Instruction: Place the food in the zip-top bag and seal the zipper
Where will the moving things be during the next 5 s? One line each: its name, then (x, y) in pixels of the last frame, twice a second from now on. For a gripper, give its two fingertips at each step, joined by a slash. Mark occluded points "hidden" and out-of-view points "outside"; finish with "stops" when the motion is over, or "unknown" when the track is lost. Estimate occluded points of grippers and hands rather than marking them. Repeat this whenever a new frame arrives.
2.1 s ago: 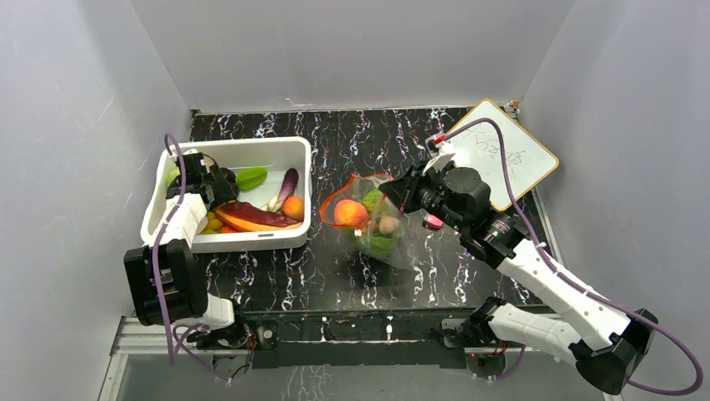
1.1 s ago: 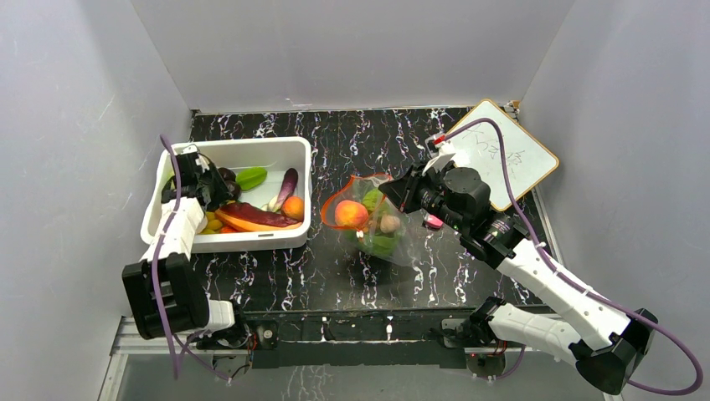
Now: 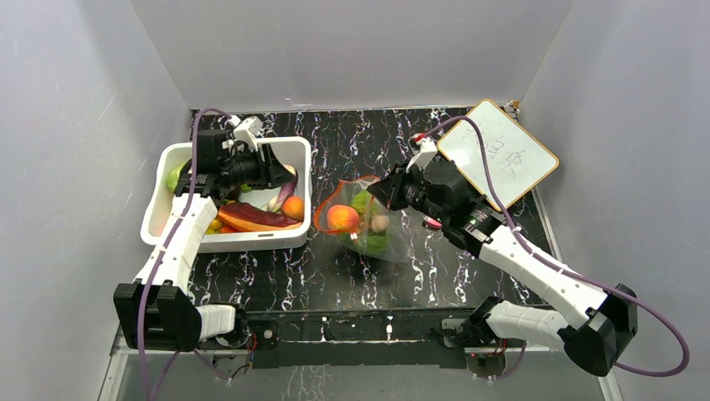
pale garlic bulb: (287, 172) (314, 177) (336, 194) (353, 216) (354, 219) (359, 224) (362, 225) stops
robot's left gripper: (287, 178)/(295, 178) (319, 181)/(323, 183) (340, 195)/(344, 198) (345, 200)/(356, 204) (334, 186)/(349, 191) (307, 172)/(324, 174) (248, 163)/(278, 160) (223, 185)/(251, 177) (220, 190)/(246, 182) (220, 189)/(244, 182) (225, 191)/(243, 187)

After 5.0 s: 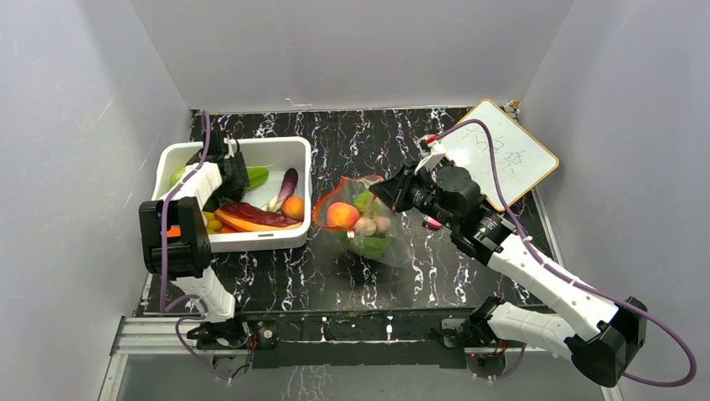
clear zip-top bag with red zipper: (364, 219) (364, 219) (363, 219) (358, 215) (355, 209) (357, 207) (357, 208) (355, 211) (357, 210) (356, 201) (355, 190)
pale garlic bulb: (365, 226) (365, 226) (364, 226) (359, 223) (356, 215) (354, 212) (355, 214) (353, 216) (357, 217) (355, 206) (355, 192)
dark purple round fruit: hidden hidden (254, 174) (279, 172) (315, 180) (333, 190) (341, 197) (343, 200) (348, 196) (354, 180) (357, 167)
robot's left gripper: (226, 191)/(244, 187) (227, 179)/(245, 173) (248, 176)/(264, 172) (276, 176)/(286, 172) (316, 180)/(323, 180) (335, 190)/(343, 189) (347, 194)/(357, 193) (340, 190)/(354, 189) (318, 177)/(337, 180) (322, 197)/(334, 204) (334, 197)/(342, 203)
robot's right gripper: (371, 186)/(371, 186) (372, 187)/(372, 187) (371, 188)/(371, 188) (361, 182)/(361, 182) (360, 175)/(360, 175) (354, 171)/(354, 171) (354, 174)/(354, 174) (357, 176)/(357, 176) (358, 173)/(358, 173) (364, 156)/(364, 156) (364, 147)/(364, 147)

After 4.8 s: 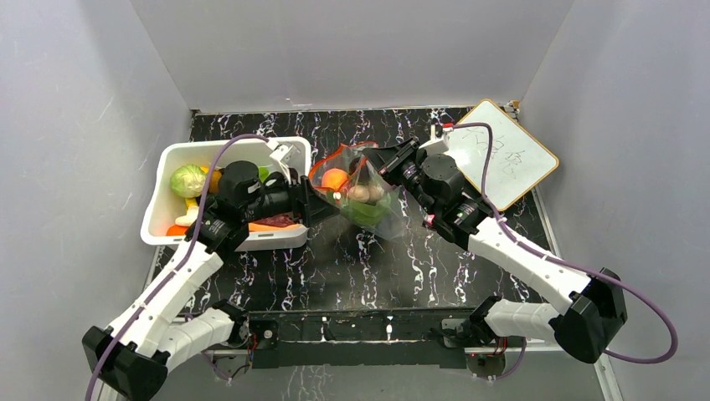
clear zip-top bag with red zipper: (358, 191) (354, 194) (355, 202) (355, 210) (350, 218) (345, 226) (344, 229) stops
pale garlic bulb: (358, 194) (353, 196) (354, 205) (354, 215) (349, 220) (345, 225) (346, 226) (350, 227) stops
robot's left gripper: (328, 203)/(340, 210) (338, 194)/(343, 197) (339, 200)/(339, 200) (337, 210)/(337, 211) (341, 199)/(341, 199) (344, 201)/(344, 201) (344, 202)/(345, 202) (330, 189)/(338, 215) (336, 197)/(340, 206) (342, 209)/(342, 209) (343, 210)/(343, 210)
robot's right gripper: (365, 150)/(365, 150) (364, 146)/(364, 146) (368, 159)/(372, 162) (374, 197)/(387, 183) (358, 198)/(364, 174) (357, 197)/(361, 179) (346, 209)/(349, 196) (347, 202)/(347, 202) (346, 205)/(346, 205) (348, 210)/(350, 204) (343, 204)/(344, 193)

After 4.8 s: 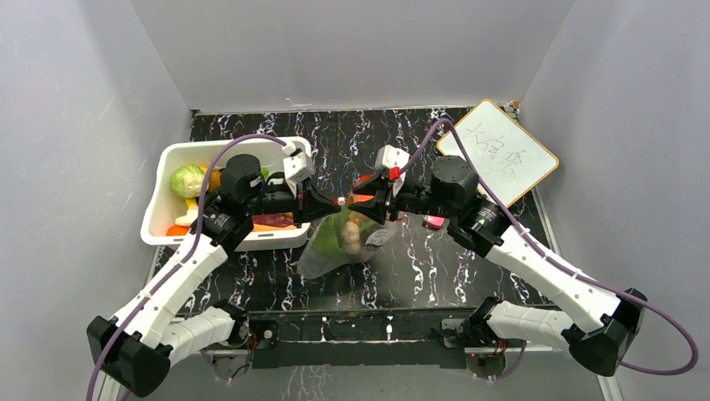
clear zip-top bag with red zipper: (346, 231) (346, 235) (346, 238) (347, 238) (350, 236) (359, 236) (365, 236) (362, 237) (360, 237) (365, 235) (373, 235)
robot's right gripper: (348, 205)/(351, 194) (338, 208)/(339, 199) (337, 208)/(338, 197) (337, 208)/(337, 208) (347, 207)/(347, 206) (356, 202)/(356, 202) (352, 208)/(352, 208) (349, 209)/(349, 209) (351, 207)/(351, 206) (366, 207)/(366, 207) (382, 210)/(383, 210)

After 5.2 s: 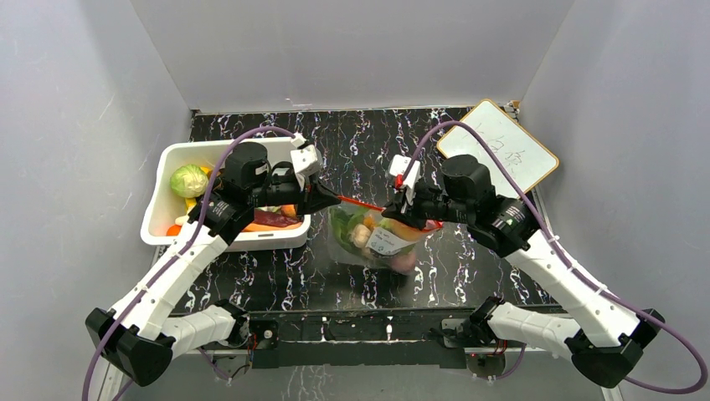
clear zip-top bag with red zipper: (377, 236) (369, 241) (366, 236) (362, 235) (367, 223) (380, 217) (382, 216) (376, 223) (369, 229) (363, 235) (362, 230)
pale garlic bulb: (359, 236) (353, 241) (349, 237) (342, 234) (344, 219) (357, 213) (360, 210) (352, 217) (345, 223) (338, 229) (337, 222)
dark purple round fruit: hidden hidden hidden hidden (365, 235) (378, 232) (378, 230) (371, 233) (363, 237) (356, 240) (354, 233)
robot's left gripper: (341, 199)/(341, 199) (347, 185)/(349, 204) (349, 208)/(349, 210) (343, 197)/(343, 197) (342, 180)/(342, 180) (351, 171)/(351, 171) (350, 167)/(350, 167) (352, 180)/(351, 205) (358, 203)/(355, 216) (357, 209)/(357, 209) (355, 202)/(355, 202)
robot's right gripper: (383, 211)/(383, 210) (376, 216)/(376, 215) (371, 213)/(371, 212) (371, 207)/(371, 206) (390, 205)/(390, 205) (407, 205)/(407, 205) (408, 207)/(409, 207) (389, 216)/(389, 216) (374, 209)/(374, 208) (376, 207)/(376, 207) (398, 209)/(398, 209)

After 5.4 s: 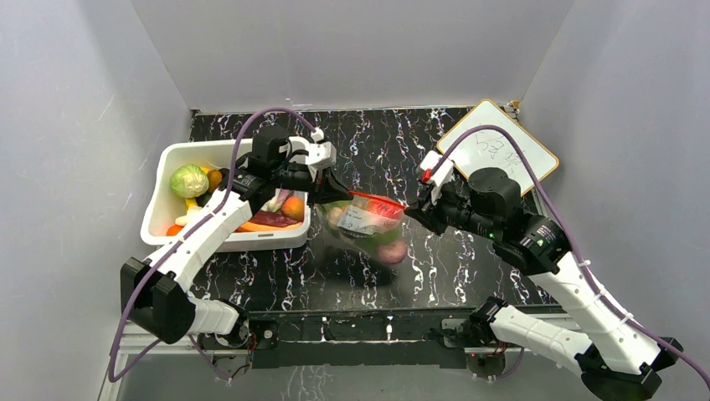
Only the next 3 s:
clear zip-top bag with red zipper: (362, 226) (367, 220) (370, 213) (369, 196) (368, 185) stops
pale garlic bulb: (336, 217) (341, 221) (346, 221) (349, 203) (349, 188) (348, 178) (349, 178)
dark purple round fruit: (353, 228) (357, 221) (362, 211) (365, 193) (365, 184) hidden hidden
robot's left gripper: (354, 196)/(354, 196) (327, 159)/(340, 190) (305, 153)/(329, 179) (300, 164)/(325, 184) (284, 170)/(314, 177) (276, 168)/(307, 171) (272, 163)/(302, 165)
robot's right gripper: (407, 208)/(407, 208) (395, 206)/(396, 206) (392, 166)/(392, 165) (386, 139)/(386, 139) (387, 138)/(402, 132) (396, 147)/(427, 139) (418, 158)/(449, 153)

